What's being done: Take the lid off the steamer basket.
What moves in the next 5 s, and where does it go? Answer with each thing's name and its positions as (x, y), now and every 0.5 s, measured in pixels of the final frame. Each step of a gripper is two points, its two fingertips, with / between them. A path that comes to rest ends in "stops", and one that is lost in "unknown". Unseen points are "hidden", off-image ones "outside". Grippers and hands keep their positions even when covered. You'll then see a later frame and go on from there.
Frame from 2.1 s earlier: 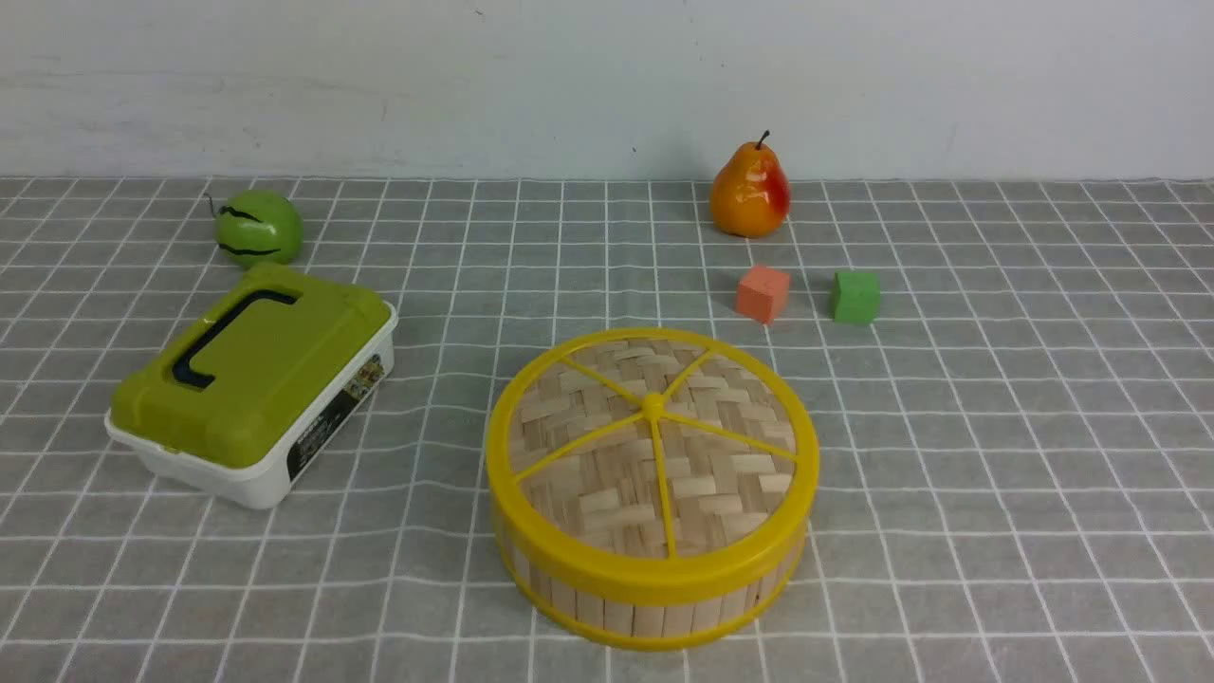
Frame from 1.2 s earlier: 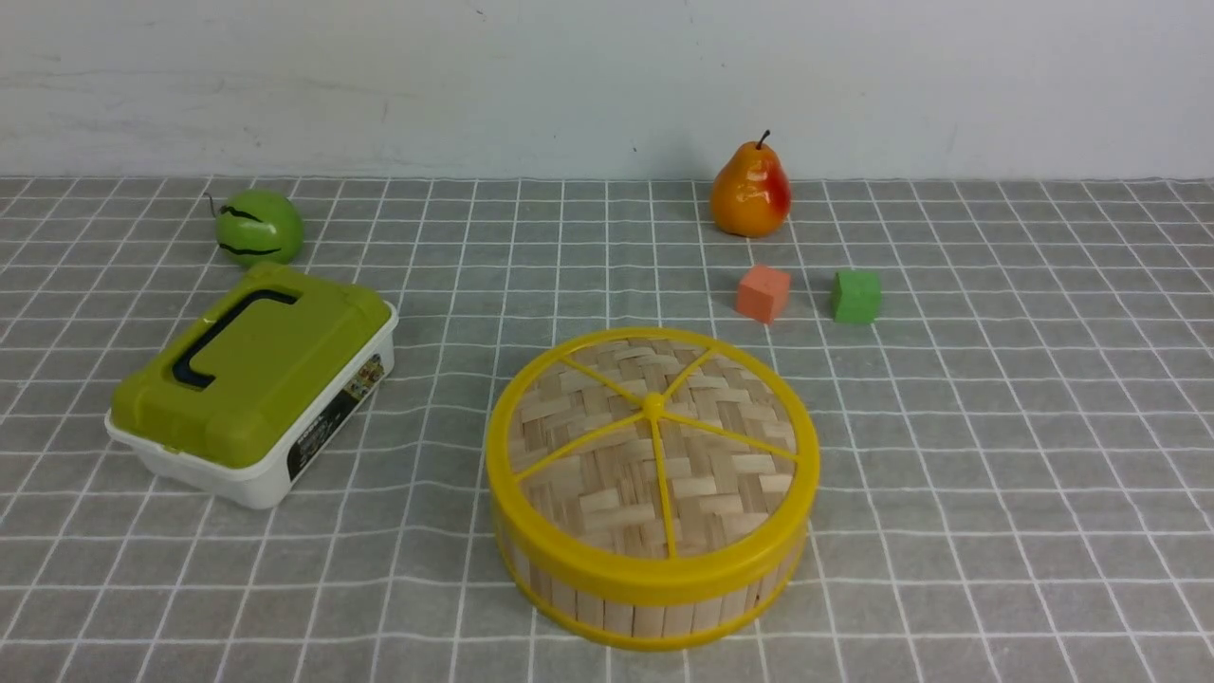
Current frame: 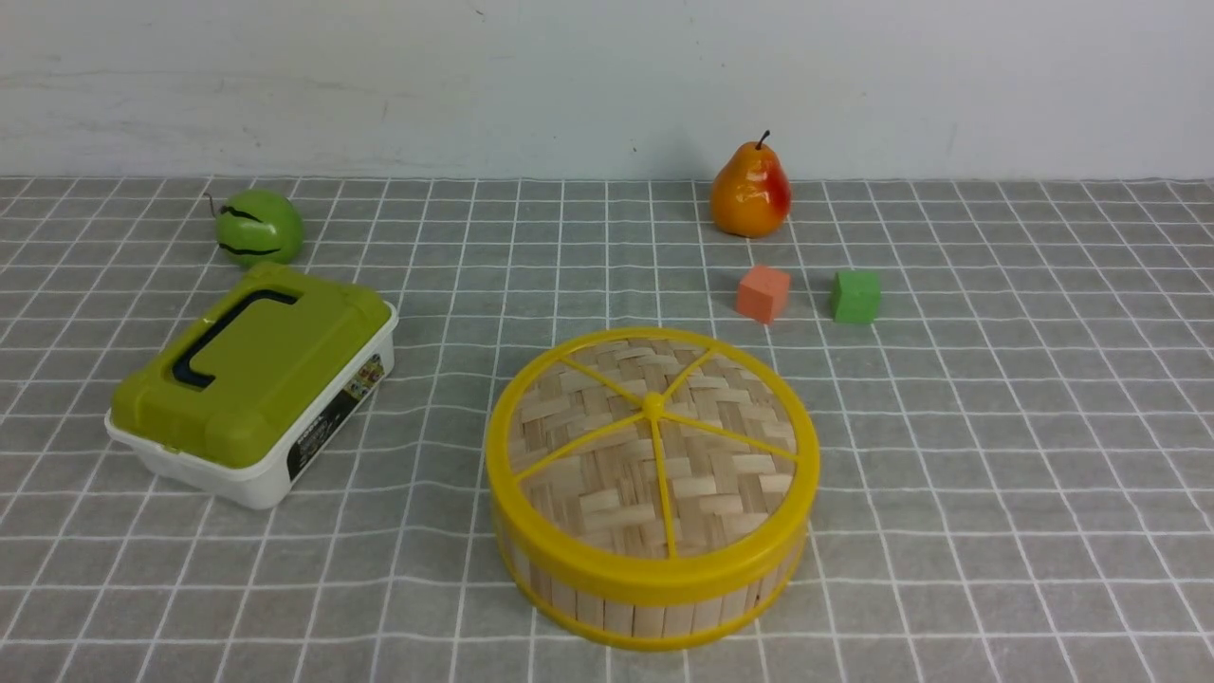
yellow-rimmed woven bamboo steamer lid: (653, 457) (653, 457) (653, 457) (653, 457) (653, 457) (653, 457) (653, 457) (653, 457) (653, 457) (728, 342) (852, 198)
robot's right gripper: outside outside outside outside outside outside (788, 334)/(801, 327) (608, 385)/(672, 351) (613, 421)/(650, 404) (603, 368)/(615, 363) (854, 124)/(869, 119)

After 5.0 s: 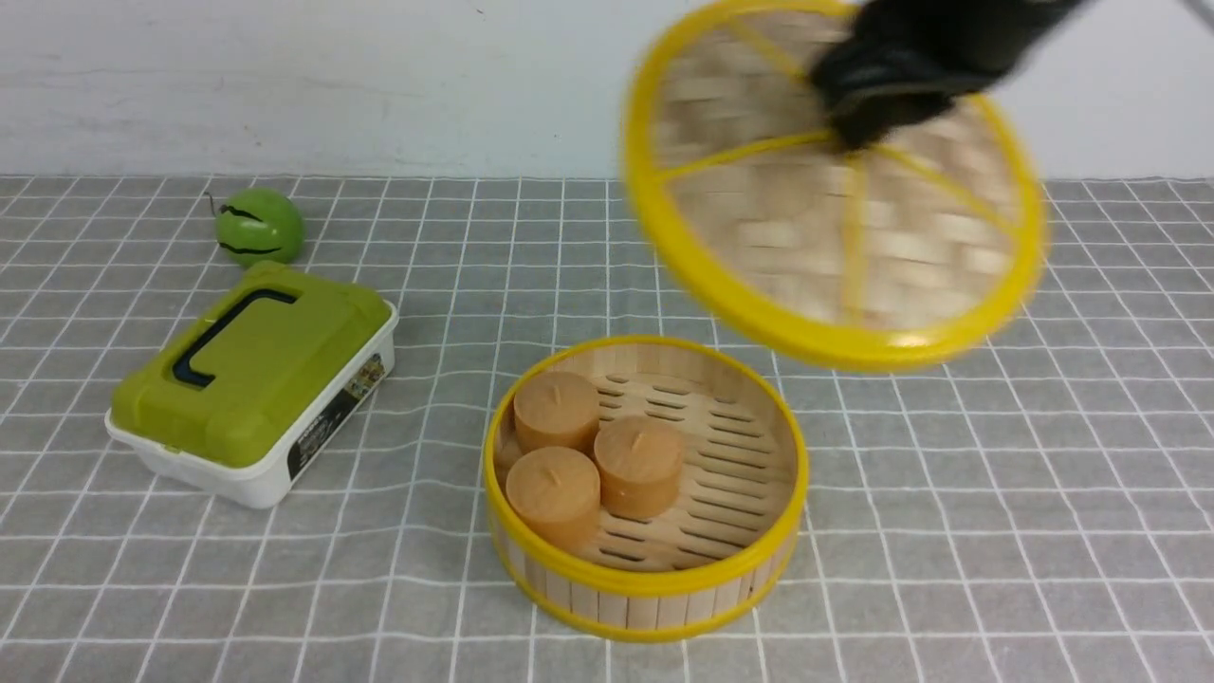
yellow-rimmed woven bamboo steamer lid: (835, 180) (1098, 452) (990, 484) stops
robot's right gripper: (788, 113)/(804, 108) (1113, 372)/(1129, 373) (982, 426)/(997, 426) (980, 242)/(1050, 249) outside outside outside outside outside outside outside

